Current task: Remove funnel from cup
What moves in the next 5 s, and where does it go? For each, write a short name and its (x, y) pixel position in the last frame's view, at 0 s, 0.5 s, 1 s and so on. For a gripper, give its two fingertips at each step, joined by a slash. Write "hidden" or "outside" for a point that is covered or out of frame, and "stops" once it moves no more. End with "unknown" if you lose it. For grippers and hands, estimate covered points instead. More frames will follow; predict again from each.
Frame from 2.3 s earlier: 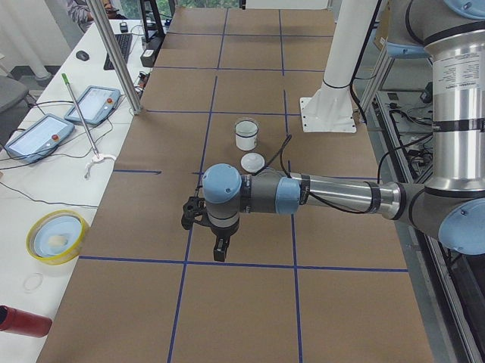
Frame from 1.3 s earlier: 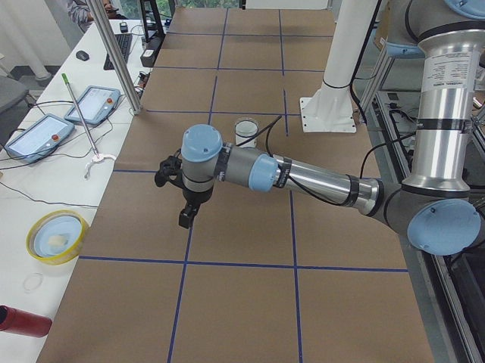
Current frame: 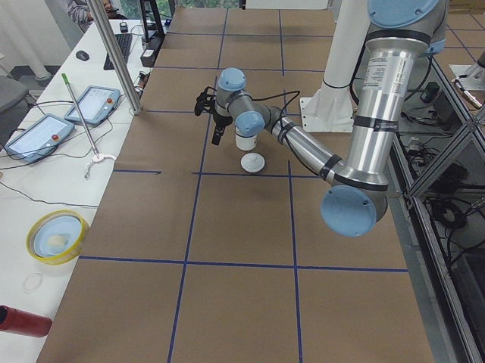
clear glass funnel: hidden hidden (246, 127) (246, 126) (245, 117) (235, 113) (210, 119) (184, 126) (177, 131) (177, 136) (176, 140)
robot's left gripper: (216, 144)/(222, 127) (239, 119)/(239, 105) (245, 123)/(245, 112) (247, 124)/(247, 117) (247, 116)/(247, 116) (235, 96)/(235, 96) (203, 92)/(203, 92) (177, 111)/(177, 110) (170, 128)/(170, 127) (176, 133)/(170, 122) (188, 127)/(183, 108)

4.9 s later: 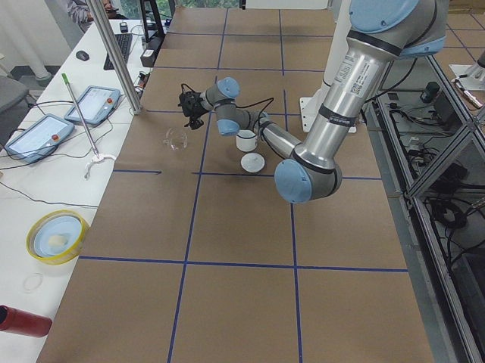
round white lid: (252, 163) (252, 163) (252, 163) (252, 163) (252, 163) (252, 163) (252, 163) (252, 162) (249, 157) (245, 152) (243, 142)
robot's left gripper: (186, 127)/(180, 108) (202, 128)/(203, 111) (218, 134)/(223, 119) (236, 148)/(242, 134) (247, 163)/(253, 149) (250, 164)/(255, 153) (250, 163)/(253, 155) (250, 163)/(253, 155) (251, 162)/(253, 156) (246, 153)/(248, 147) (236, 135)/(238, 129)

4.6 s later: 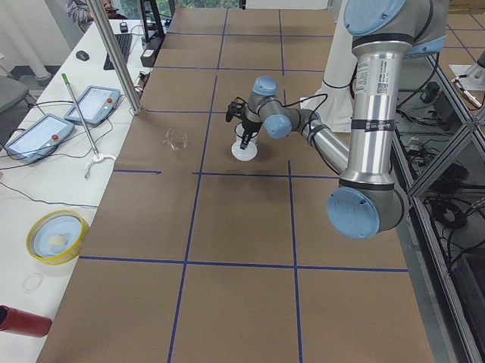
round white lid: (244, 150) (243, 138) (241, 126) (244, 124) (246, 125) stops
robot's left gripper: (242, 148)/(244, 142) (235, 129)/(236, 123) (238, 120)/(238, 115) (245, 122)/(245, 117) (246, 123)/(246, 117) (246, 124)/(246, 118) stops

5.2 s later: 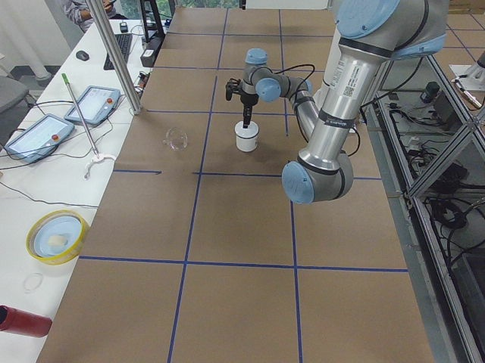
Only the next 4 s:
robot's left gripper: (245, 128)/(246, 118) (230, 131)/(237, 118) (203, 169)/(215, 153) (211, 241)/(221, 218) (220, 265)/(231, 240) (218, 264)/(230, 239) (220, 267)/(232, 242) (222, 273)/(233, 247) (220, 272)/(231, 246)

